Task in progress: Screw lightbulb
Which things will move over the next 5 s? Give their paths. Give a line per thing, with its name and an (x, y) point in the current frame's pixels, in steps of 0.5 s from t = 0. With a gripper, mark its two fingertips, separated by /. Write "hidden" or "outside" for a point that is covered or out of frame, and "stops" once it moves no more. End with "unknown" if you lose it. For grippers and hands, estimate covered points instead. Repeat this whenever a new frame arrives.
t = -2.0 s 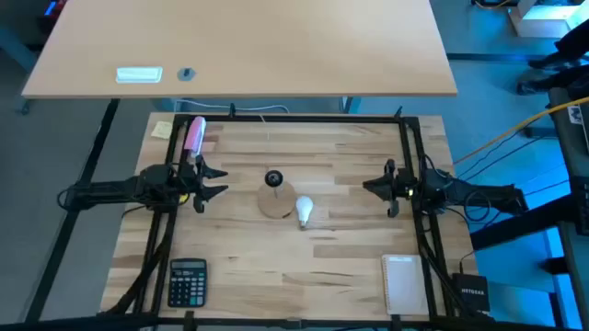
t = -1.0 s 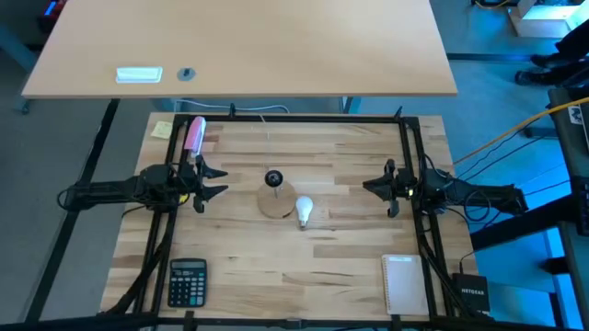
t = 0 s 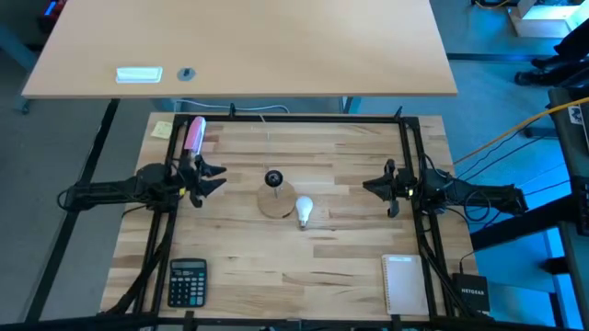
black lamp socket on round wooden base: (276, 195) (276, 195) (276, 195) (276, 195) (276, 195) (276, 195) (276, 195) (276, 192) (275, 184) stops
robot's left gripper: (227, 170)/(227, 180) (220, 156)/(220, 165) (232, 164)/(230, 174) (283, 197)/(283, 212) (330, 227)/(333, 242) (332, 216)/(335, 230) (289, 221)/(293, 232) (281, 221)/(282, 222) (275, 205)/(275, 205) (293, 197)/(297, 204) (311, 198)/(321, 210)

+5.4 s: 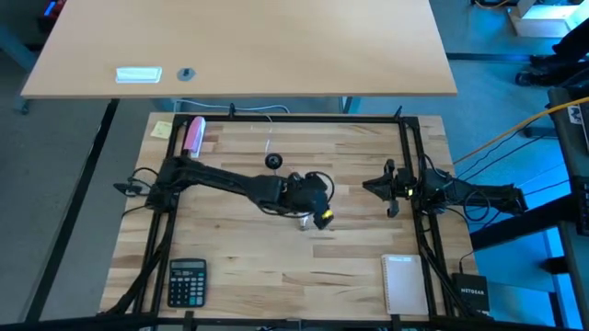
white lightbulb: (304, 211) (300, 213) (297, 216) (293, 221) (290, 226) (287, 231) (287, 230) (288, 213) (290, 185) (287, 183) (294, 191)
robot's left gripper: (315, 191)/(327, 205) (300, 192)/(313, 203) (298, 200)/(311, 212) (290, 210)/(304, 221) (284, 214)/(298, 224) (283, 216)/(295, 229) (284, 217)/(293, 228) (301, 203)/(309, 217) (288, 165)/(300, 178) (289, 173)/(301, 188) (301, 181)/(311, 198)

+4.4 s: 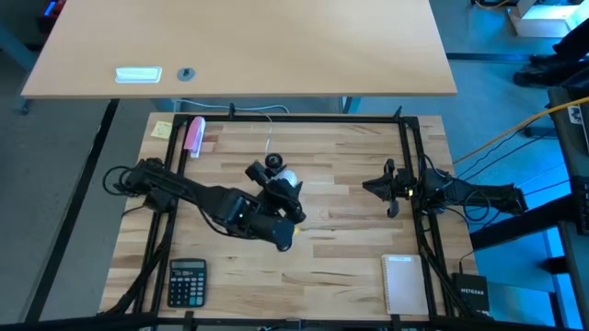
white lightbulb: (285, 180) (292, 192) (303, 184) (311, 184) (315, 186) (315, 182) (315, 182) (316, 182) (324, 181) stops
robot's left gripper: (288, 167)/(300, 181) (297, 179)/(307, 195) (309, 177)/(318, 195) (326, 167)/(332, 188) (324, 168)/(330, 189) (324, 167)/(330, 188) (324, 166)/(330, 187) (319, 161)/(327, 183) (271, 162)/(280, 184) (277, 180)/(286, 197) (279, 177)/(289, 196)
robot's right gripper: (363, 187)/(363, 185) (364, 189)/(364, 187) (381, 168)/(380, 166) (347, 184)/(346, 179) (322, 210)/(313, 195) (312, 204)/(307, 190) (308, 201)/(305, 194) (307, 197)/(305, 189) (317, 193)/(315, 186) stops

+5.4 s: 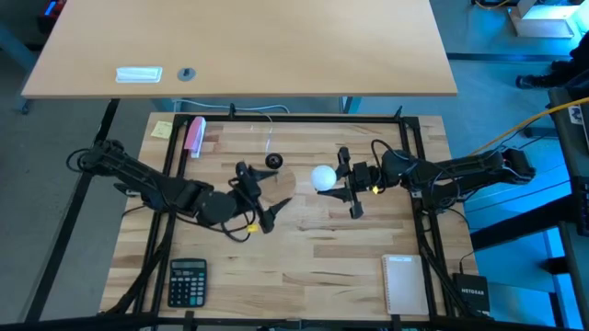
white lightbulb: (323, 178) (322, 178) (314, 182) (308, 183) (306, 178) (304, 173) (304, 172) (303, 173) (272, 160) (258, 160) (258, 161)
robot's left gripper: (278, 174)/(291, 199) (295, 179)/(302, 205) (312, 173)/(316, 199) (314, 172)/(318, 196) (305, 163)/(315, 186) (303, 161)/(315, 181) (302, 159)/(314, 176) (302, 163)/(311, 178) (270, 149)/(282, 162) (255, 148)/(267, 161) (254, 149)/(267, 161)
robot's right gripper: (317, 189)/(315, 181) (318, 190)/(317, 183) (308, 197)/(307, 189) (300, 201)/(299, 194) (300, 190)/(300, 183) (300, 184)/(301, 177) (300, 183)/(301, 177) (305, 184)/(305, 173) (303, 181)/(306, 164) (276, 184)/(278, 169) (272, 179)/(274, 164)

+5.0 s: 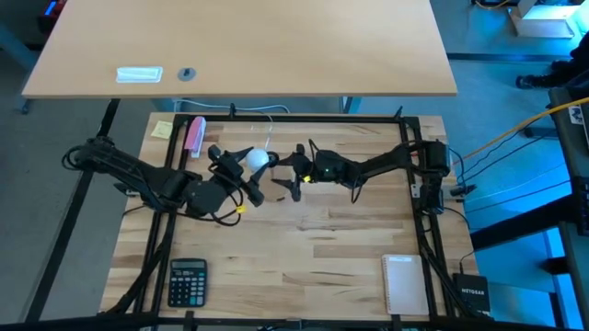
white lightbulb: (258, 161) (258, 161) (258, 162) (258, 161) (257, 156) (259, 152) (261, 149) stops
robot's left gripper: (254, 149)/(267, 161) (254, 149)/(267, 161) (255, 149)/(268, 162) (256, 151)/(268, 163) (251, 143)/(267, 150) (255, 137)/(271, 142) (257, 140)/(272, 145) (257, 140)/(273, 146) (258, 140)/(273, 146) (257, 139)/(272, 146) (260, 143)/(275, 151)
robot's right gripper: (272, 179)/(274, 164) (268, 179)/(270, 163) (264, 171)/(268, 156) (265, 168)/(267, 160) (266, 169)/(268, 161) (267, 167)/(268, 164) (267, 167)/(268, 165) (263, 178)/(266, 165) (263, 172)/(267, 160) (272, 174)/(276, 159) (272, 178)/(276, 163)

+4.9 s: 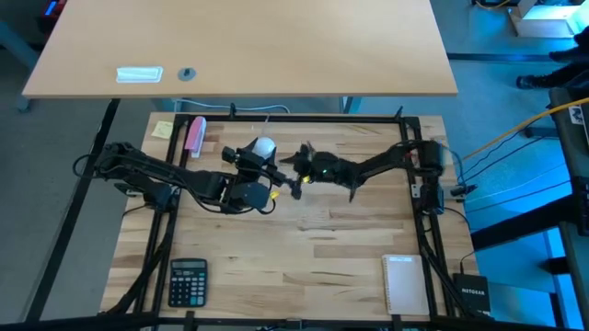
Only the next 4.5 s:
white lightbulb: (264, 150) (265, 151) (264, 153) (265, 166) (266, 165) (267, 161) (268, 157) (268, 157) (269, 157) (271, 161)
black lamp socket on round wooden base: (268, 172) (268, 172) (268, 173) (273, 188) (276, 186) (276, 182) (275, 178) (275, 178) (275, 178) (276, 184)
robot's left gripper: (260, 143)/(274, 151) (261, 143)/(275, 151) (261, 146)/(276, 154) (263, 159)/(277, 167) (263, 155)/(277, 165) (264, 149)/(278, 158) (265, 148)/(279, 157) (264, 147)/(278, 156) (265, 148)/(279, 157) (269, 153)/(283, 163)
robot's right gripper: (275, 177)/(279, 162) (262, 173)/(266, 159) (272, 183)/(276, 169) (280, 197)/(283, 182) (293, 188)/(294, 172) (280, 177)/(282, 161) (266, 178)/(267, 162) (262, 174)/(263, 162) (262, 172)/(263, 164) (265, 180)/(266, 171)

